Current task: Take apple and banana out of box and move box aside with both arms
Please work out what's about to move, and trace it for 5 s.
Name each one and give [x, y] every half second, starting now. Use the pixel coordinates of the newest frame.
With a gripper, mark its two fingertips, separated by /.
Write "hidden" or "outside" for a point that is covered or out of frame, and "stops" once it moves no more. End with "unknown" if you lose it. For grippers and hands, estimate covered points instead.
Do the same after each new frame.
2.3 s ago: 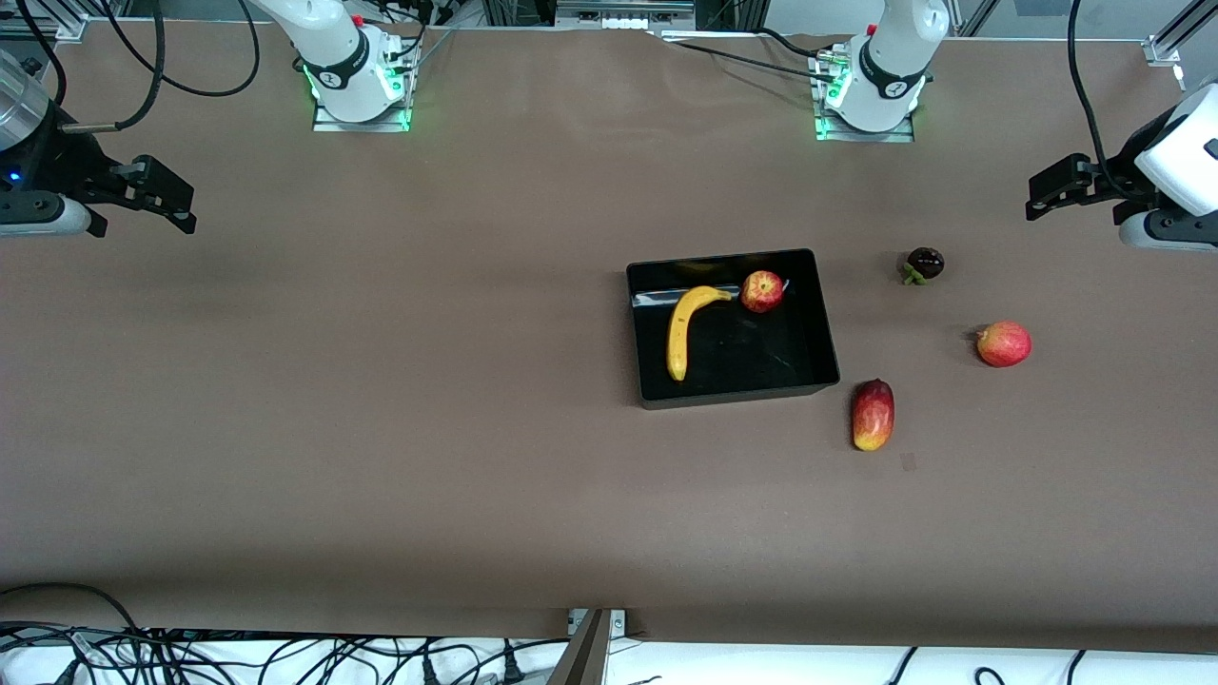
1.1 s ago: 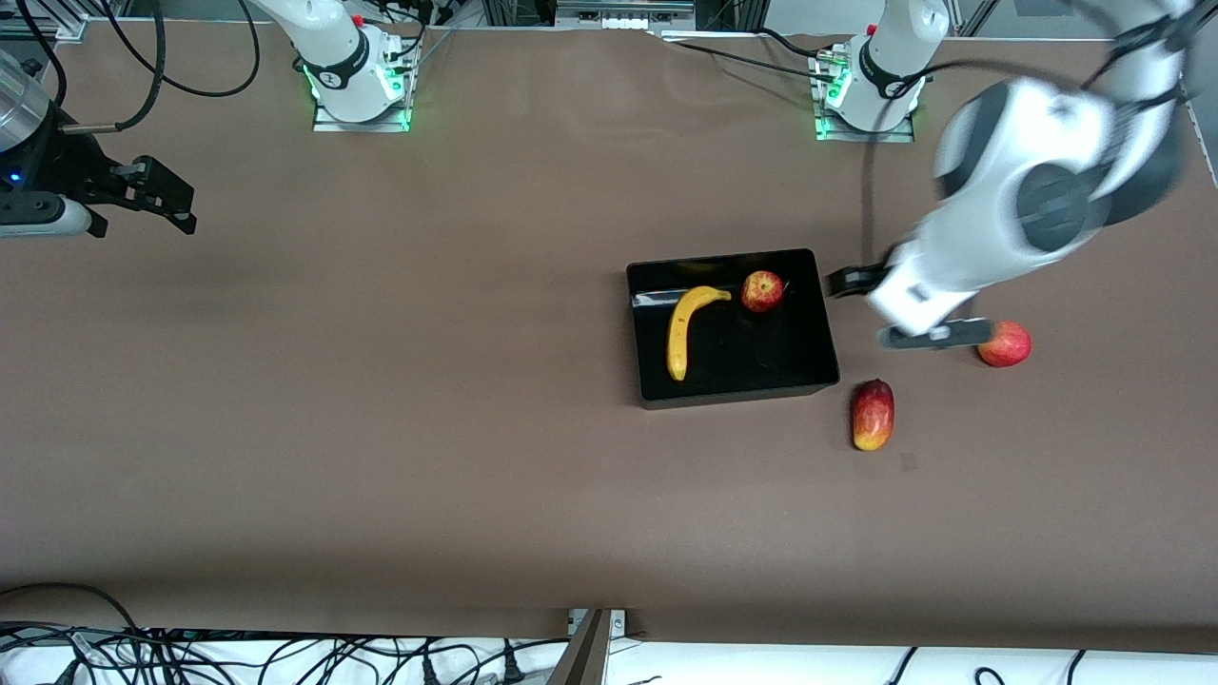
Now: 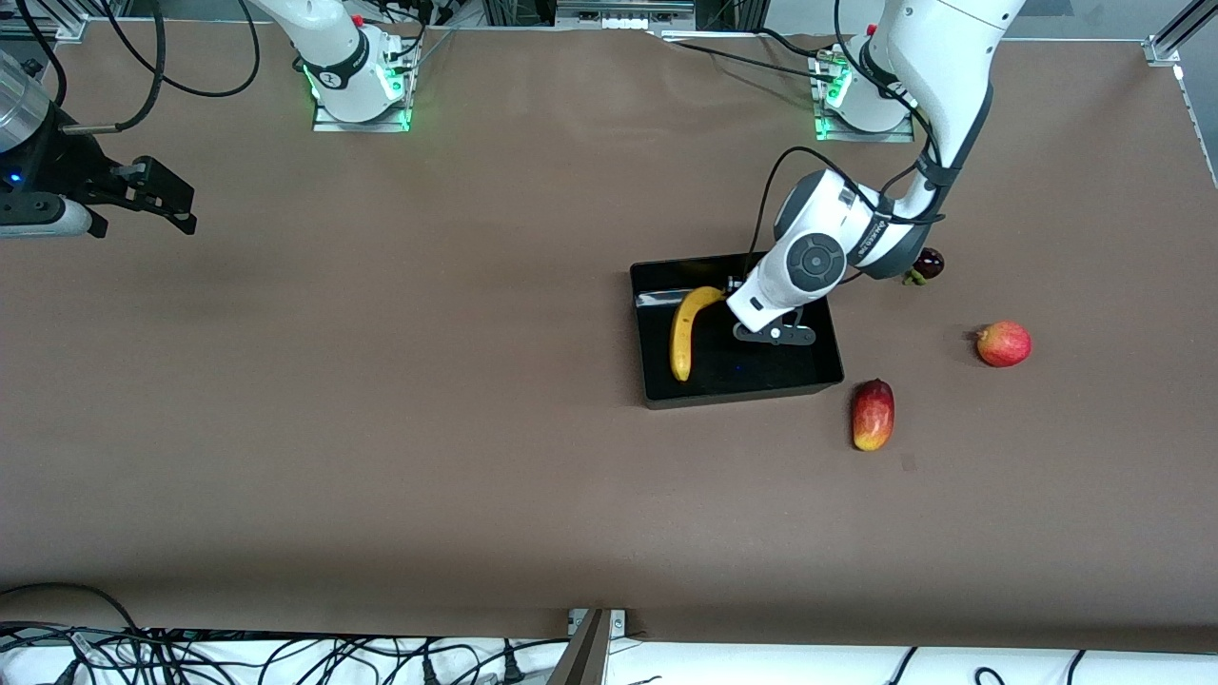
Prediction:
red-yellow apple: hidden hidden [912, 297] [893, 298] [879, 297] stops
yellow banana: [693, 325] [693, 325] [693, 325] [693, 325] [693, 325] [693, 325] [693, 325] hidden hidden [759, 303] [870, 337]
robot's left gripper: [735, 293]/[777, 296] [751, 291]/[786, 293] [889, 294]/[927, 302] [868, 297]/[899, 308] [860, 298]/[907, 315] [790, 315]/[846, 322] [680, 344]/[729, 336] [661, 342]/[698, 336] [683, 338]/[701, 335] [711, 330]/[730, 325] [849, 357]/[871, 356]
robot's right gripper: [107, 231]/[189, 228] [107, 231]/[189, 228] [107, 231]/[189, 228] [107, 231]/[189, 228] [107, 231]/[189, 228] [108, 233]/[189, 230] [100, 234]/[180, 233] [118, 263]/[197, 261] [122, 279]/[201, 276] [153, 287]/[231, 281] [225, 298]/[297, 287]

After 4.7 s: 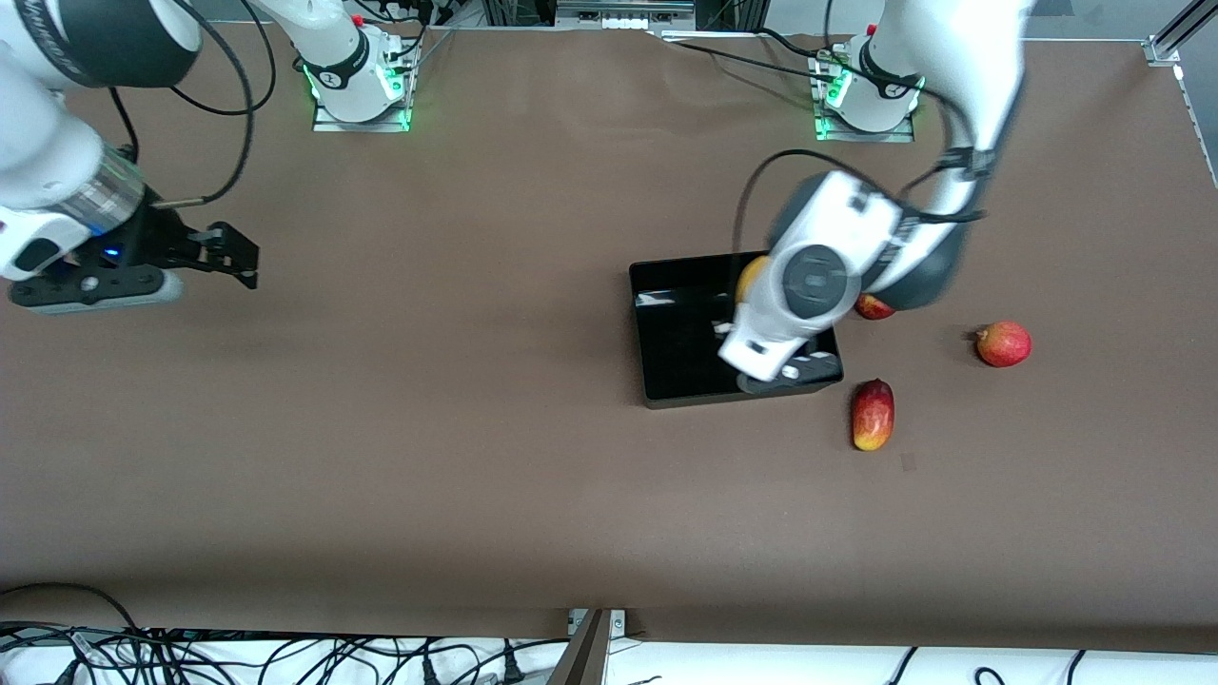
yellow banana: [759, 303] [934, 356] [936, 383] [941, 391] stops
black rectangular box: [737, 327] [737, 327] [737, 327] [737, 327] [737, 327] [734, 328] [698, 341] [587, 370] [448, 382] [379, 371] [360, 362]
robot's left gripper: [736, 329]/[757, 324] [903, 370]/[925, 373] [907, 393]/[926, 396] [918, 398]/[960, 404] [966, 343]/[1028, 352] [1014, 248]/[1093, 252] [1039, 251]/[1117, 248] [1037, 232]/[1116, 229] stops
robot's right gripper: [173, 290]/[249, 283] [261, 288]/[331, 273] [458, 300]/[519, 288] [582, 305]/[637, 297] [605, 319]/[648, 313] [627, 328]/[632, 327] [603, 339]/[605, 339] [465, 366]/[467, 366] [332, 385]/[334, 385] [274, 376]/[275, 375] [270, 360]/[272, 359]

